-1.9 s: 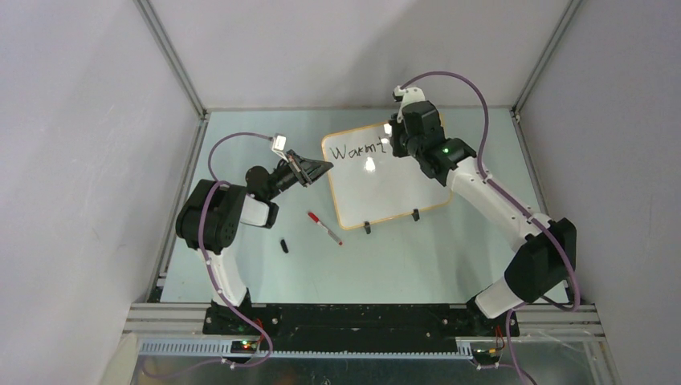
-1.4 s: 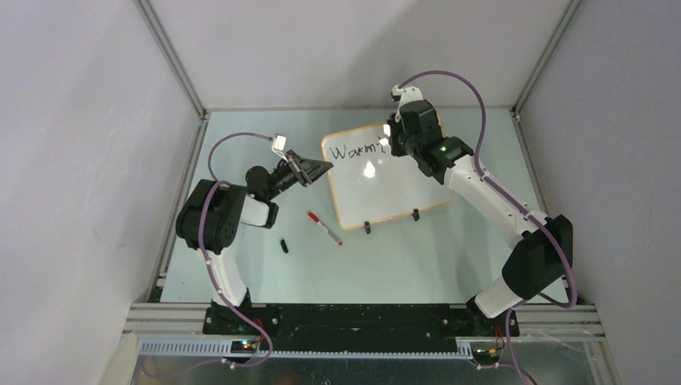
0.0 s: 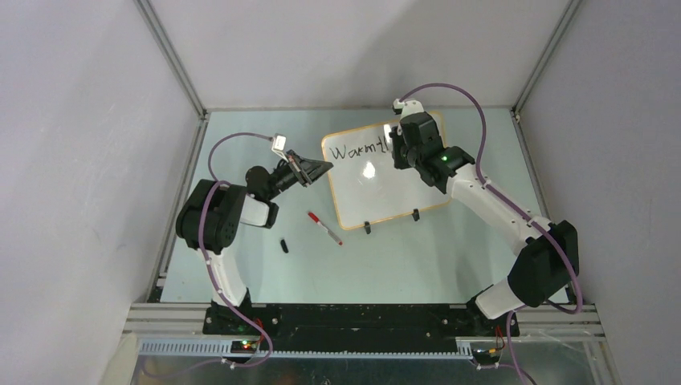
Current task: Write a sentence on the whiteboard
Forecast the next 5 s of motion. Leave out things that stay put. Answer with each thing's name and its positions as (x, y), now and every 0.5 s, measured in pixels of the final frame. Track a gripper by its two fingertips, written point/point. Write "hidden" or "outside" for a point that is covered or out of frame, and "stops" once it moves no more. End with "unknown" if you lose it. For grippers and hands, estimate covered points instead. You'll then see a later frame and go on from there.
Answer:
black whiteboard marker: (394, 138) (394, 137) (393, 133) (395, 131) (397, 131) (400, 137) (400, 148) (392, 160) (383, 164) stops
robot's right gripper: (396, 154)/(398, 153) (396, 153)/(398, 152) (395, 147)/(397, 147) (399, 145)/(401, 145) (400, 145)/(401, 145) (402, 152)/(403, 152) (401, 150)/(403, 149) (390, 159)/(392, 159) (382, 165)/(383, 165) (381, 162)/(383, 161) (390, 156)/(392, 157)

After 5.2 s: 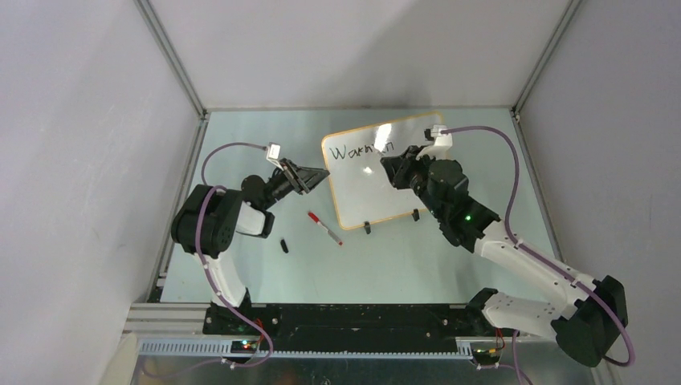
black whiteboard marker: (383, 161) (387, 164) (396, 164) (404, 165) (373, 178) (372, 173) (371, 167) (369, 162) (368, 160) stops
robot's right gripper: (385, 158)/(386, 158) (389, 161)/(391, 161) (406, 161)/(408, 161) (405, 164)/(407, 164) (372, 175)/(374, 175) (372, 170)/(374, 170) (369, 167)/(371, 167) (370, 171)/(372, 171) (376, 167)/(377, 167) stops

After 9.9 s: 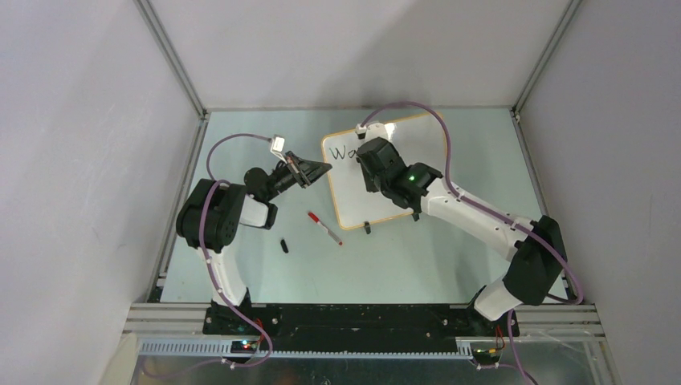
black whiteboard marker: (361, 163) (359, 161) (358, 160) (358, 159) (358, 158) (366, 158) (380, 160) stops
robot's right gripper: (371, 175)/(373, 174) (369, 173)/(371, 173) (368, 172)/(370, 172) (372, 171)/(373, 170) (373, 170)/(375, 170) (375, 170)/(377, 169) (385, 166)/(387, 166) stops

